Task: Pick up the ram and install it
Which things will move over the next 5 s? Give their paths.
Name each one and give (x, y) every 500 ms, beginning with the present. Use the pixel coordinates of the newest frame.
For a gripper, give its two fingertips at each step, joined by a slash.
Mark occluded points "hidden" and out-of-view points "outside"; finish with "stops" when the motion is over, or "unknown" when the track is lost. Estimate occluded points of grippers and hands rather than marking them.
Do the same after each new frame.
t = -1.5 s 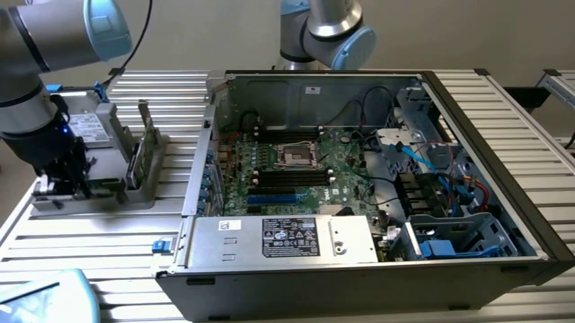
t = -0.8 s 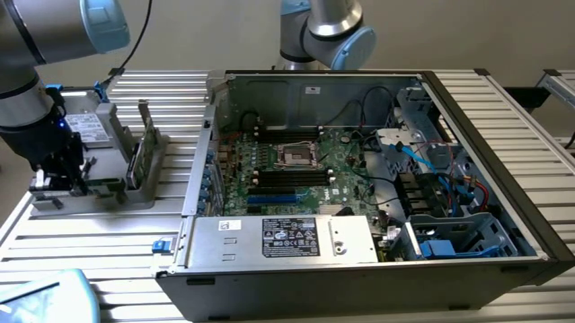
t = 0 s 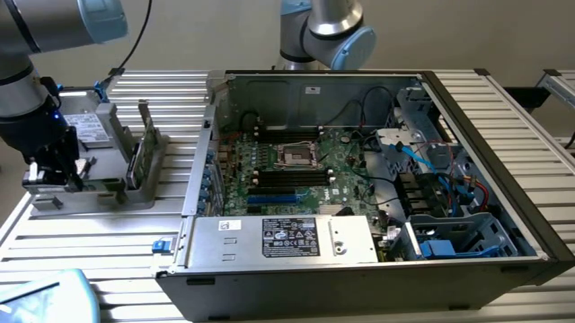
green RAM stick: (70, 186) (66, 178) (63, 170) (59, 162) (57, 155) (61, 149) (67, 144) (75, 138) (85, 133) (96, 128) (108, 128)
gripper: (74, 187)/(74, 189) (69, 180)/(68, 182) (64, 172)/(63, 174) (65, 163)/(64, 165) (68, 155)/(67, 156) (74, 148)/(73, 150) (81, 142)/(80, 144) (89, 137)/(88, 139) (97, 131)/(97, 133) (110, 128)/(109, 130) (122, 128)/(121, 129)

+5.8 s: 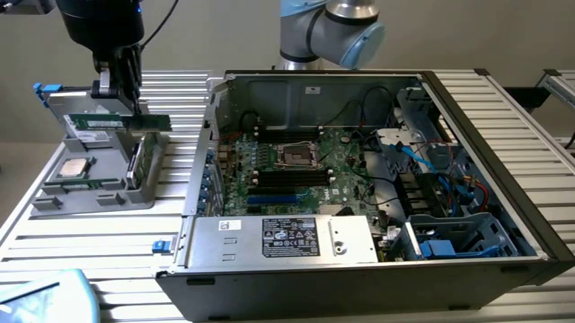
green RAM stick: (120, 122) (127, 120) (135, 119) (144, 119) (153, 118) (163, 118) (172, 118) (183, 118) (193, 118) (204, 117) (214, 117)
gripper: (134, 122)/(134, 124) (141, 120)/(140, 121) (148, 119)/(148, 121) (157, 119)/(157, 120) (167, 119)/(166, 120) (176, 118)/(176, 120) (186, 118)/(186, 120) (196, 118)/(196, 119) (206, 118)/(206, 119) (216, 117)/(216, 119) (227, 117)/(227, 119)

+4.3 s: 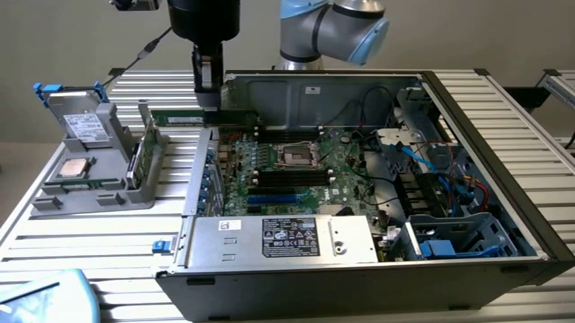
green RAM stick: (199, 118) (210, 117) (221, 117) (232, 117) (244, 116) (256, 116) (268, 115) (280, 114) (290, 113) (292, 113) (295, 114)
gripper: (212, 117)/(212, 119) (223, 117)/(223, 119) (233, 117)/(233, 118) (244, 117)/(244, 118) (255, 116)/(256, 118) (267, 116)/(267, 118) (279, 116)/(279, 117) (292, 115)/(292, 116) (303, 111)/(304, 113) stops

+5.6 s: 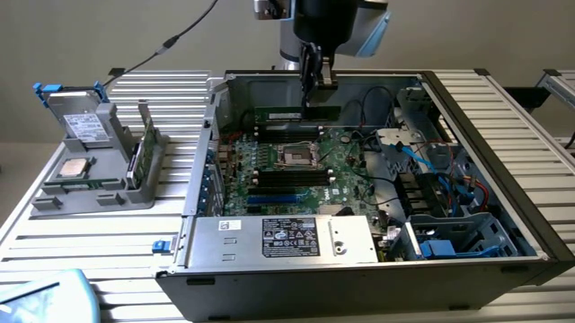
green RAM stick: (297, 114) (298, 117) (299, 120) (300, 124) (300, 128) (301, 129) (301, 129) (301, 129) (300, 133) (299, 136) (297, 139)
gripper: (308, 113)/(308, 115) (308, 117)/(308, 118) (308, 120)/(309, 121) (310, 123)/(310, 125) (310, 128)/(311, 129) (310, 129)/(310, 131) (310, 129)/(310, 131) (310, 129)/(310, 131) (310, 130)/(310, 132) (310, 135)/(310, 136) (308, 139)/(308, 140)

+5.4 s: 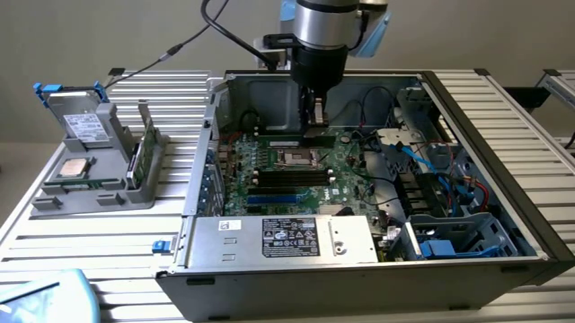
green RAM stick: (296, 142) (295, 145) (294, 149) (295, 152) (296, 156) (296, 160) (296, 163) (296, 165) stops
gripper: (305, 142)/(306, 143) (302, 146)/(303, 147) (302, 149)/(302, 151) (302, 153)/(302, 154) (304, 156)/(305, 158) (305, 160)/(305, 161) (304, 163)/(304, 165) (304, 166)/(304, 167) stops

